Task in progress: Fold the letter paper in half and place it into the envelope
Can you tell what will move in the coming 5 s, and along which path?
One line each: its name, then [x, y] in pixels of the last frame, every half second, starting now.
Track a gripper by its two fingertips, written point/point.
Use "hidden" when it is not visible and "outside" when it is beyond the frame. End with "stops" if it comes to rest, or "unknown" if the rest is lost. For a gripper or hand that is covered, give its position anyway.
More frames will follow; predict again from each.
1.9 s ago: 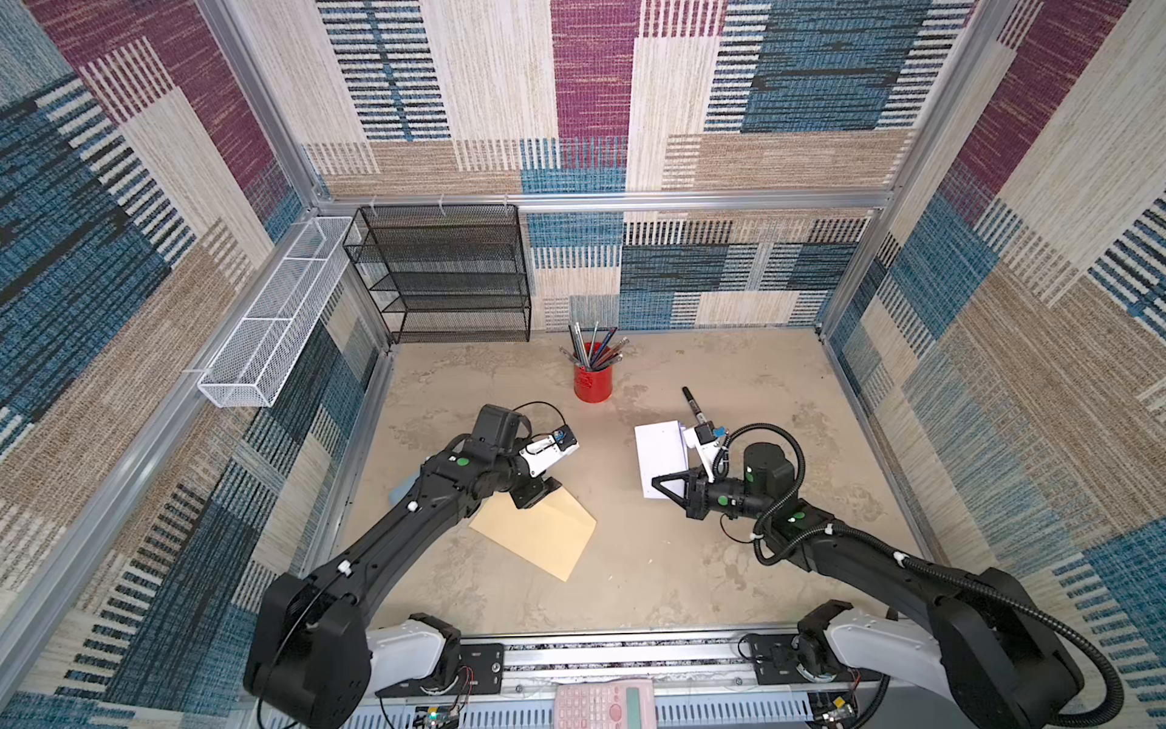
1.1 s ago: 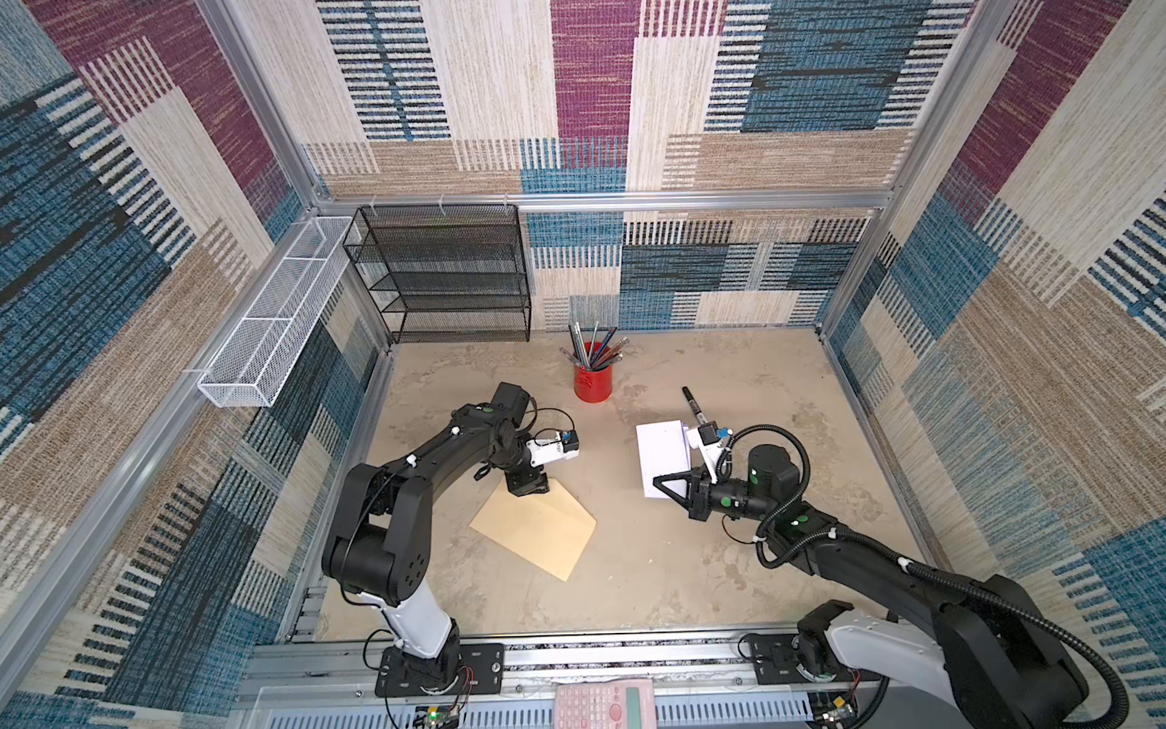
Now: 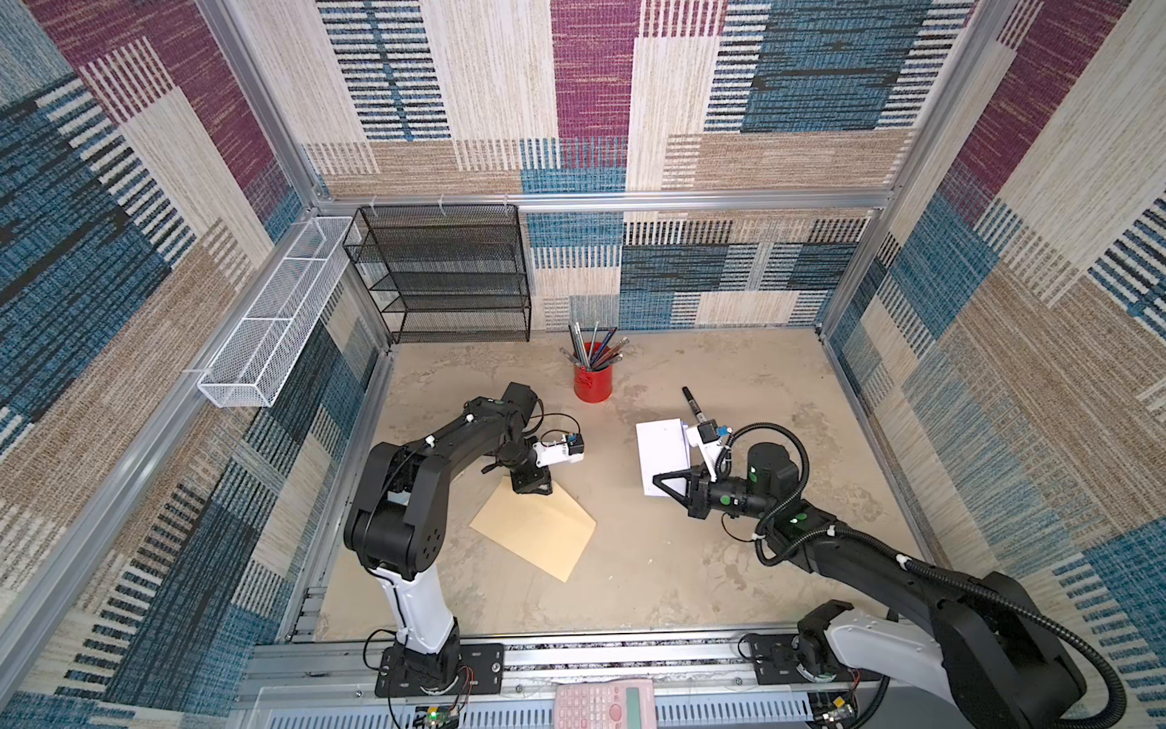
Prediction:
tan envelope: [536, 529] [569, 504] [603, 474] [611, 476] [613, 479] [611, 476] [605, 475] [599, 474] [599, 474] [594, 471] [588, 473]
folded white letter paper: [663, 459] [673, 442] [656, 443] [631, 451] [624, 437] [613, 454] [609, 456] [609, 454] [609, 452] [604, 456] [599, 461]
robot's left gripper: [547, 480]/[549, 493] [559, 472]/[559, 473] [592, 445]/[592, 445] stops
robot's right gripper: [654, 479]/[654, 479] [660, 467]/[661, 467] [647, 465]/[648, 464] [641, 467]/[641, 466] [641, 439]/[641, 438] [631, 455]/[631, 454] [632, 456]/[632, 455] [630, 444]/[630, 443] [631, 439]/[632, 438] [632, 443]/[632, 442] [621, 455]/[621, 454]

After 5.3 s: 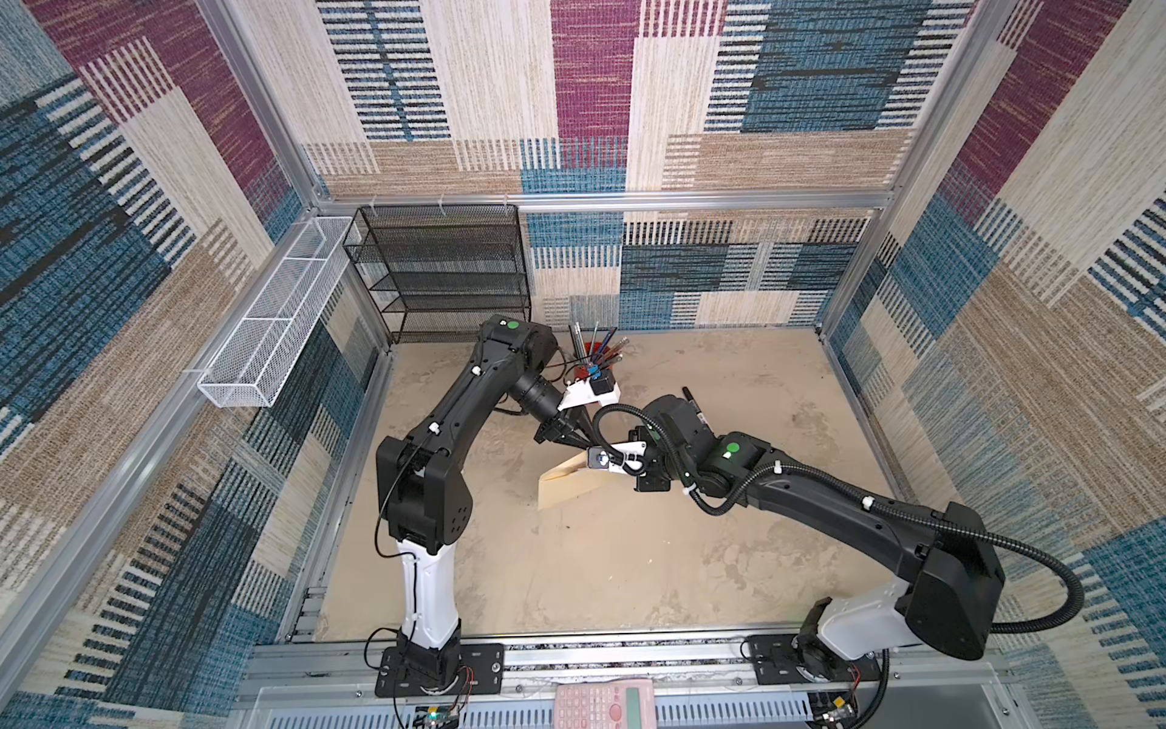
tan envelope: [587, 474] [591, 469] [593, 470] [594, 471] [594, 472] [598, 472] [599, 474] [599, 469] [611, 492] [619, 493] [632, 514]
robot's left gripper: [600, 451]/[600, 451] [600, 451]/[600, 452] [601, 453]/[601, 453] [602, 452]/[602, 452] [602, 452]/[601, 453] [602, 453]/[602, 453] [602, 453]/[602, 453] [602, 453]/[602, 454] [603, 455]/[603, 455] [614, 464]/[614, 465] [629, 480]/[629, 480]
robot's right gripper: [619, 458]/[619, 454] [620, 460]/[621, 449] [623, 457]/[623, 455] [623, 467]/[624, 465] [622, 457]/[623, 455] [624, 466]/[624, 465] [625, 470]/[628, 461] [628, 470]/[628, 469] [633, 456]/[641, 440] [693, 454]/[720, 436] [691, 456]/[717, 451]

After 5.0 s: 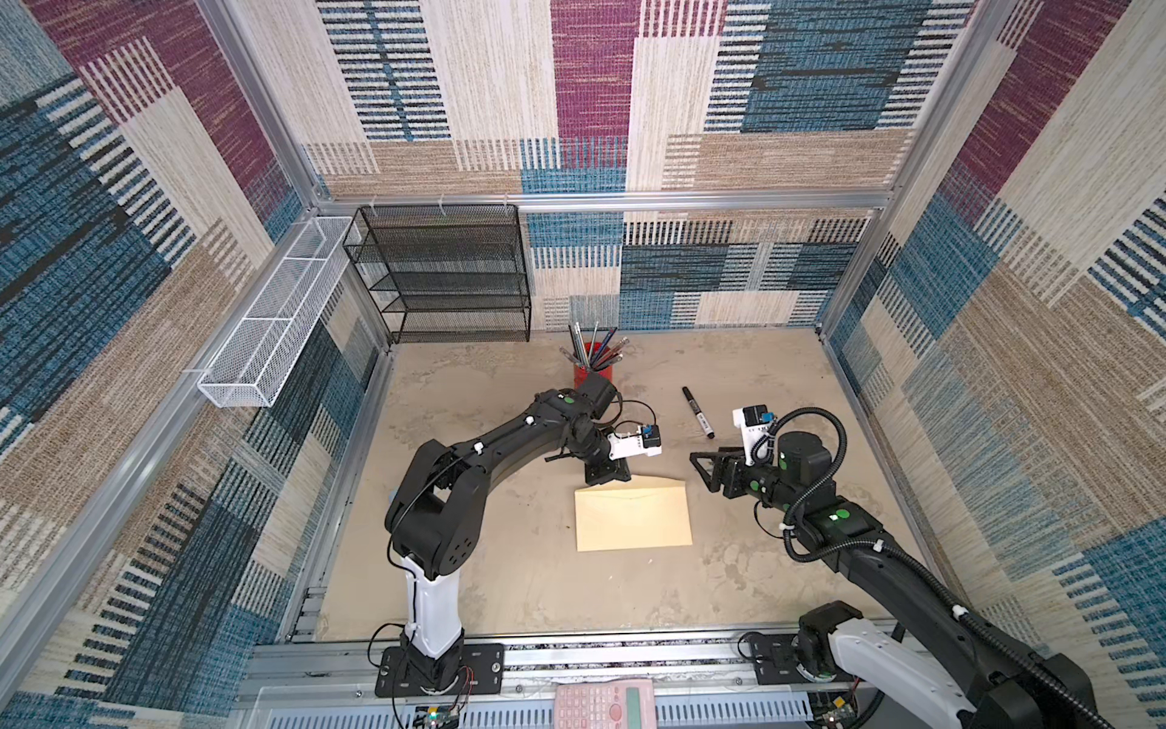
robot's left gripper: [629, 479]/[629, 480] [638, 482]/[639, 482] [640, 484]/[640, 484] [643, 488]/[643, 489] [646, 488]/[646, 488] [638, 478]/[645, 504] [636, 465]/[648, 490] [626, 471]/[639, 495] [626, 472]/[639, 496] [605, 475]/[620, 499] [602, 449]/[620, 472]
robot's right gripper: [691, 456]/[717, 451] [684, 473]/[708, 473] [680, 496]/[698, 501] [670, 461]/[682, 467] [654, 469]/[664, 473] [650, 478]/[659, 483] stops

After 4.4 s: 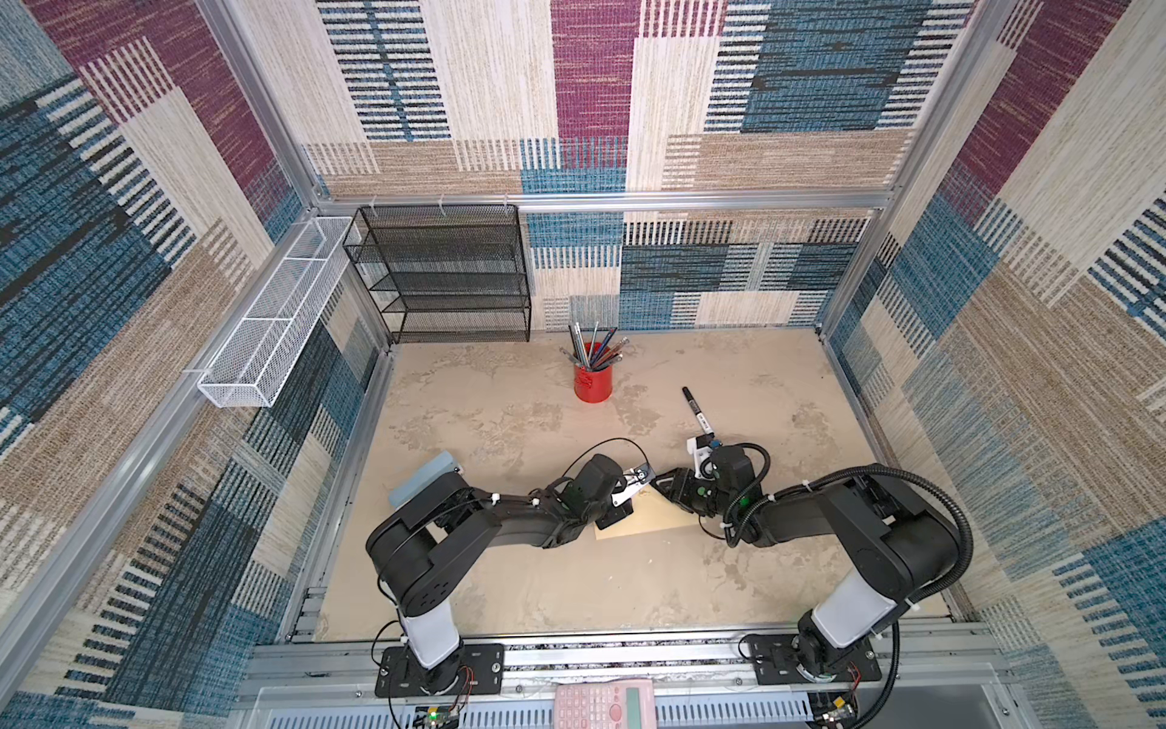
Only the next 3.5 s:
robot's left gripper: [613, 475]/[627, 500] [594, 459]/[612, 481] [618, 463]/[634, 486] [604, 471]/[622, 493] [566, 436]/[591, 455] [455, 443]/[495, 449] [419, 447]/[459, 445] [431, 451]/[469, 451]
robot's right gripper: [652, 481]/[661, 486] [653, 481]/[661, 486] [653, 479]/[661, 485] [653, 479]/[661, 484] [650, 450]/[661, 455] [710, 403]/[750, 408] [757, 426]/[807, 433] [758, 423]/[807, 427]

